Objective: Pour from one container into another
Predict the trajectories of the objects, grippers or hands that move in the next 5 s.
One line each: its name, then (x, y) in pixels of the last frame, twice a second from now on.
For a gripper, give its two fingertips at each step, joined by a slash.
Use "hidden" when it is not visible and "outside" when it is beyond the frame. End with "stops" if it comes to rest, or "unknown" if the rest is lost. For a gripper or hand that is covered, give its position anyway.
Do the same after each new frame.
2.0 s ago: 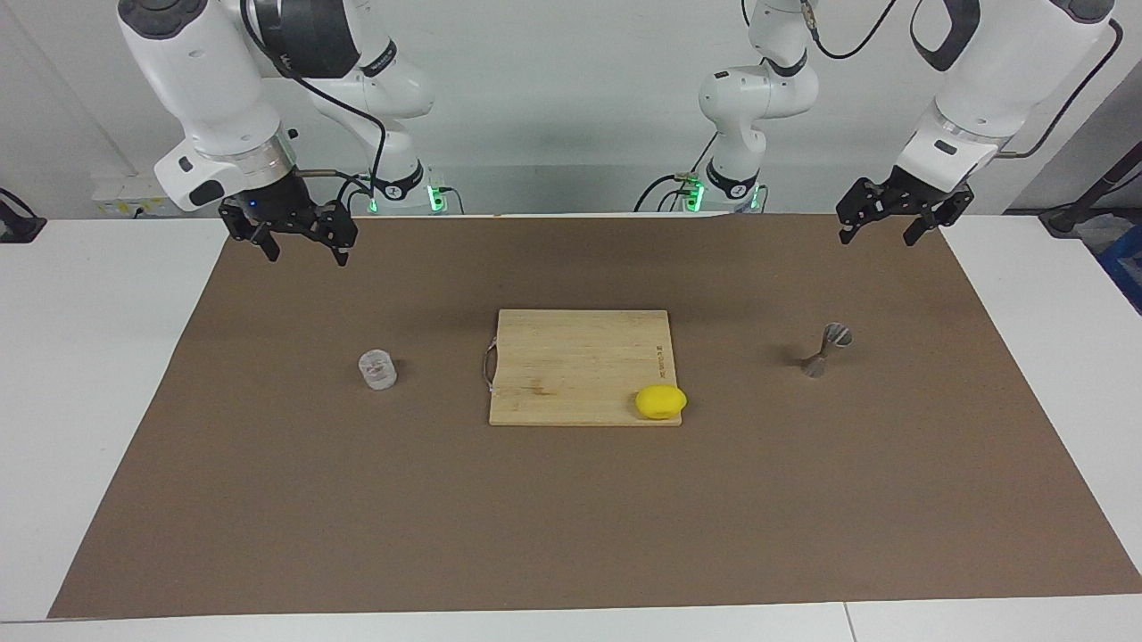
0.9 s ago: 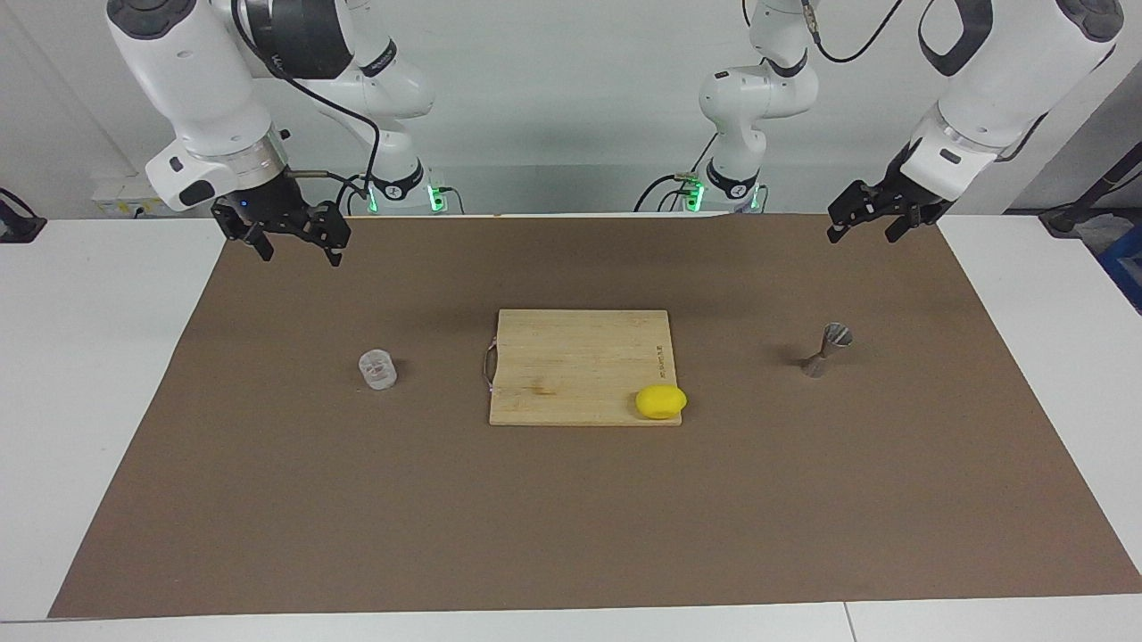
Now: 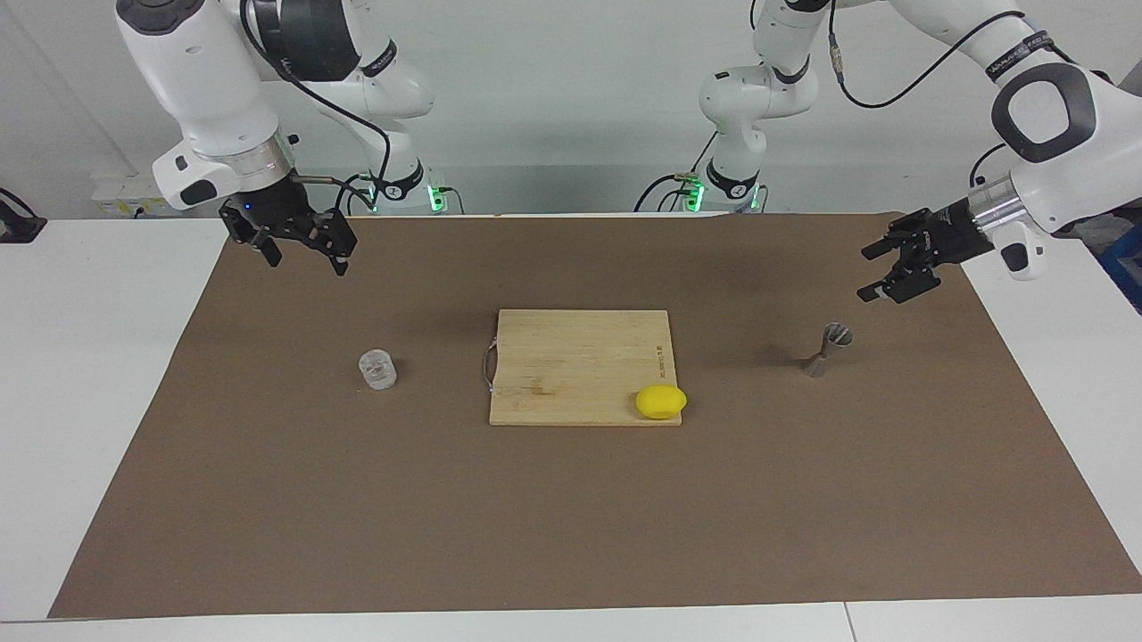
metal jigger: (828, 350) (828, 350) (828, 350) (828, 350) (828, 350) (828, 350) (828, 350) (828, 350) (828, 350) (829, 350) (769, 349)
robot's left gripper: (867, 303)/(860, 262) (888, 320)/(861, 276) (881, 333)/(849, 291) (867, 342)/(834, 301) (858, 351)/(823, 313) (850, 357)/(815, 320) (854, 356)/(820, 322) (855, 357)/(821, 324) (846, 353)/(825, 334) (852, 352)/(831, 331) (798, 346)/(779, 320)
robot's right gripper: (291, 265)/(347, 279) (342, 285)/(365, 324) (355, 317)/(350, 367) (351, 338)/(343, 384) (356, 353)/(354, 395) (381, 357)/(377, 398) (385, 354)/(381, 395) (386, 352)/(383, 393) (386, 361)/(384, 384) (381, 358)/(378, 380) (384, 349)/(380, 372)

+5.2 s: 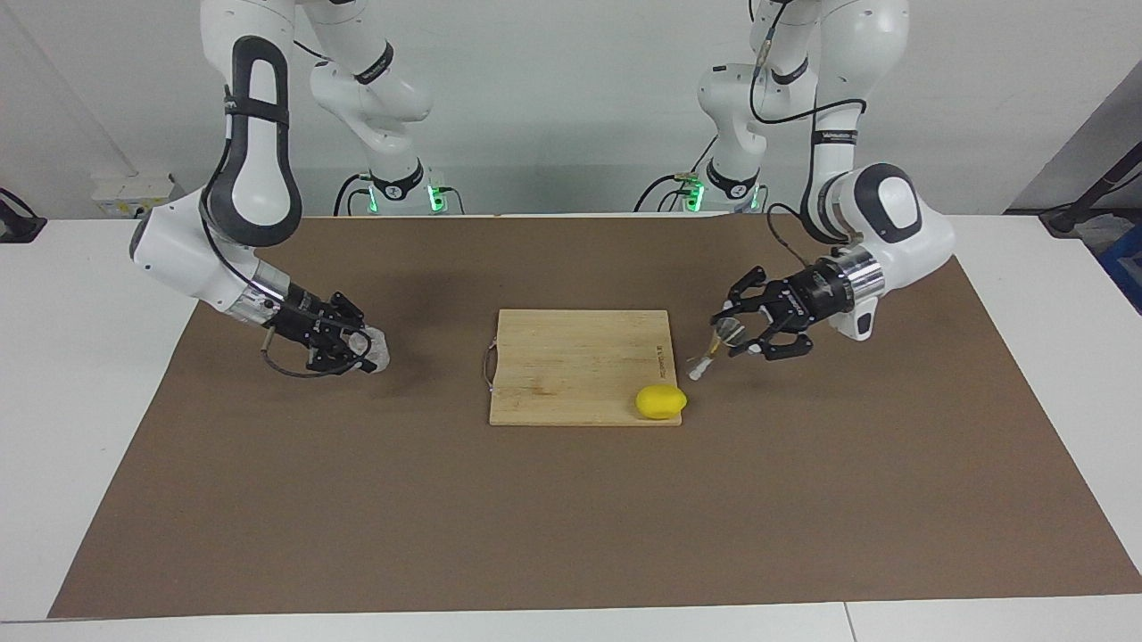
small clear plastic cup: (369, 350) (367, 342) (387, 338) (403, 334) (420, 330) (436, 327) (450, 326) (465, 325) (482, 325) (499, 326) (507, 332)
metal jigger: (716, 348) (629, 349) (560, 347) (546, 350) stops
robot's left gripper: (736, 352)/(719, 324) (603, 350)/(588, 325) (555, 353)/(541, 329) (546, 359)/(533, 335) (544, 357)/(530, 334) (550, 361)/(536, 338) (546, 360)/(534, 337) (551, 363)/(534, 333) (553, 362)/(532, 318) (576, 344)/(554, 301) (655, 355)/(645, 322)
robot's right gripper: (380, 345)/(375, 368) (380, 336)/(375, 359) (399, 332)/(395, 356) (414, 329)/(411, 354) (426, 326)/(423, 351) (444, 323)/(441, 347) (452, 324)/(450, 348) (462, 324)/(460, 348) (475, 324)/(474, 347) (495, 327)/(494, 350) (504, 336)/(506, 358)

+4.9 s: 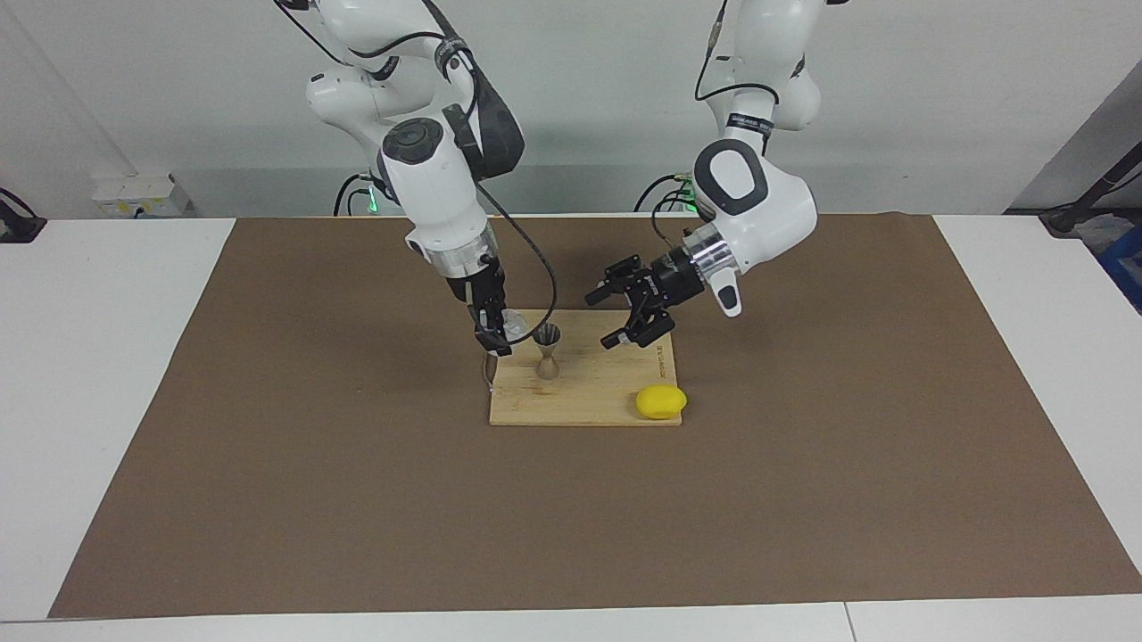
small clear plastic cup: (509, 330) (502, 339) (507, 339) (509, 337) (510, 335) (512, 334) (512, 333) (516, 333) (512, 336) (482, 344) (433, 351)
robot's left gripper: (641, 352)/(629, 317) (725, 368)/(732, 343) (827, 355)/(848, 336) (848, 303)/(897, 298) (842, 247)/(900, 247) (841, 236)/(900, 237) (846, 229)/(905, 230) (847, 211)/(907, 214) (854, 198)/(915, 201) (850, 201)/(911, 204) (842, 201)/(904, 205)
robot's right gripper: (506, 334)/(508, 356) (505, 334)/(510, 355) (509, 334)/(517, 354) (508, 334)/(517, 353) (508, 333)/(520, 352) (509, 333)/(521, 351) (508, 332)/(520, 351) (516, 328)/(525, 348) (513, 330)/(519, 351) (475, 344)/(476, 367) (409, 347)/(410, 370)

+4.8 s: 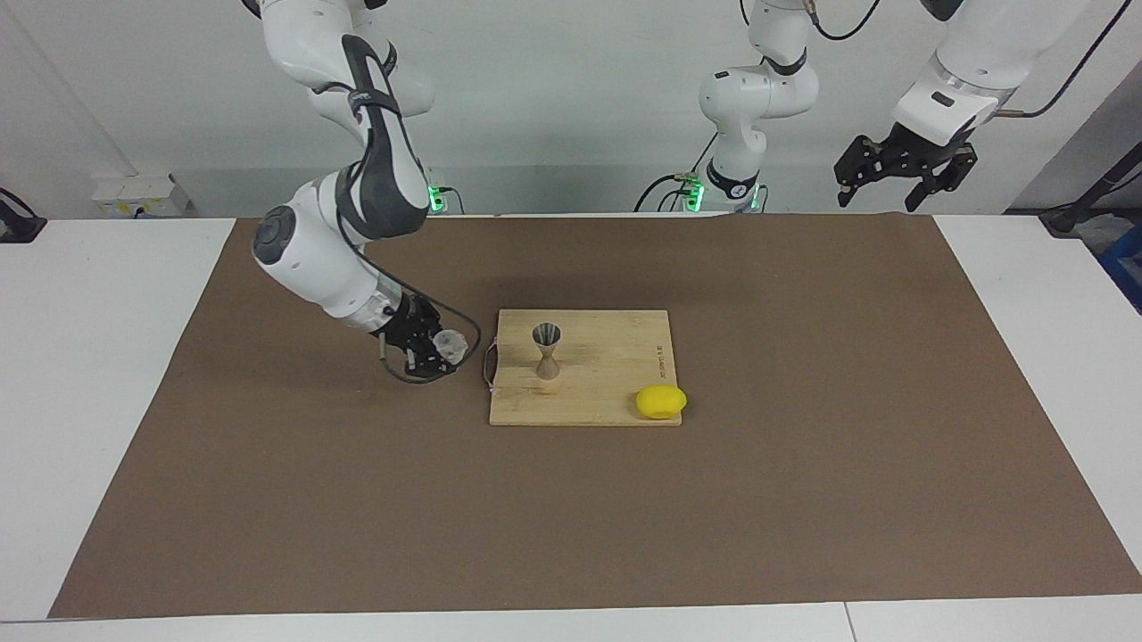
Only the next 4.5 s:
small clear plastic cup: (450, 350) (397, 353) (384, 360) stops
robot's right gripper: (424, 346)/(425, 369) (395, 354)/(398, 375) (384, 358)/(386, 379) (373, 342)/(377, 380) (329, 314)/(343, 347) (358, 295)/(401, 314) (322, 274)/(381, 279) (292, 245)/(355, 247) stops

